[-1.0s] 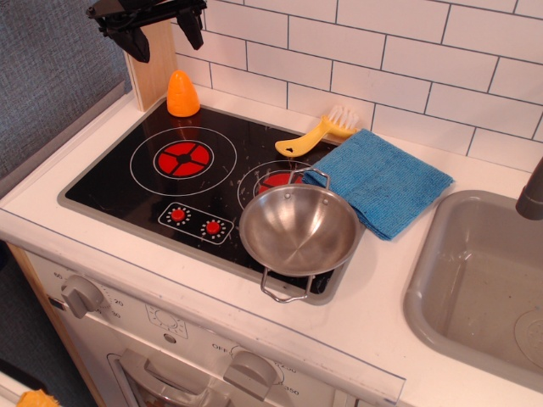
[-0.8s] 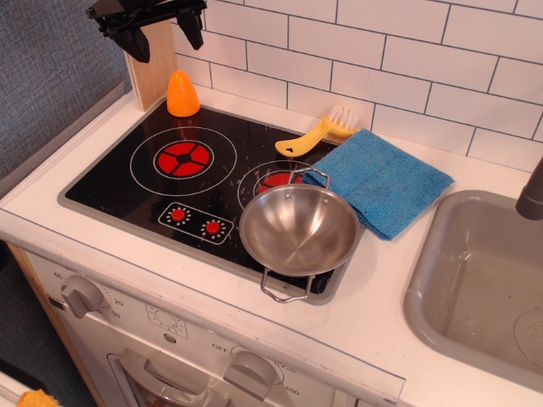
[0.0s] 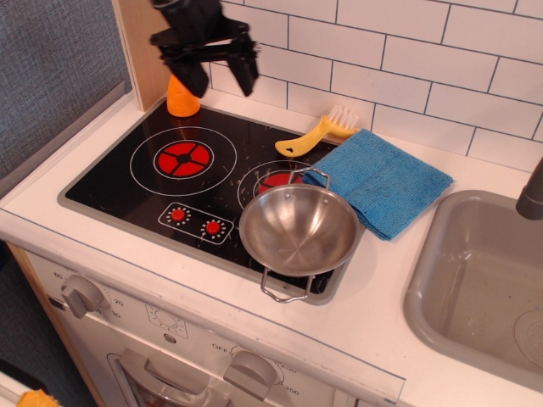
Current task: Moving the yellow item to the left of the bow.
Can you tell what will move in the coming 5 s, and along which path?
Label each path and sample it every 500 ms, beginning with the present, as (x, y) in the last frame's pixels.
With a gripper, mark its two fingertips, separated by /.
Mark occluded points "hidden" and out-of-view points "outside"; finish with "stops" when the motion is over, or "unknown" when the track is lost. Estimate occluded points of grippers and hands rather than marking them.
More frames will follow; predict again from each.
yellow dish brush with white bristles: (321, 132) (321, 132) (321, 132) (321, 132) (320, 132) (320, 133) (301, 114) (232, 113) (150, 147) (141, 164) (142, 166)
black robot gripper: (199, 97)/(249, 95) (267, 107)/(309, 118) (284, 129)/(319, 147) (292, 131)/(321, 150) (299, 133)/(322, 151) (304, 135)/(320, 150) (285, 116)/(302, 128) (216, 118)/(235, 128) (134, 155)/(157, 162) (117, 165)/(154, 173) (112, 163)/(164, 172)

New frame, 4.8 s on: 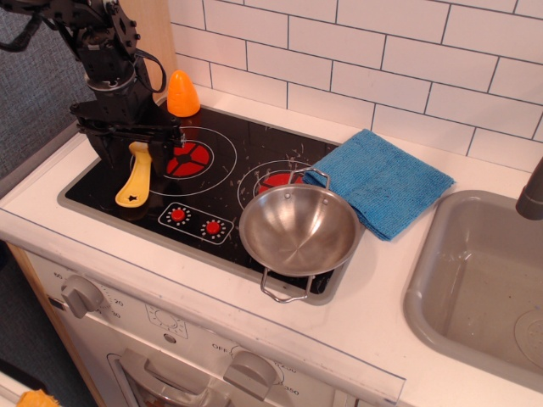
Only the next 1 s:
black robot gripper: (111, 165)/(161, 174) (111, 153)/(167, 162) (109, 115)/(167, 122)

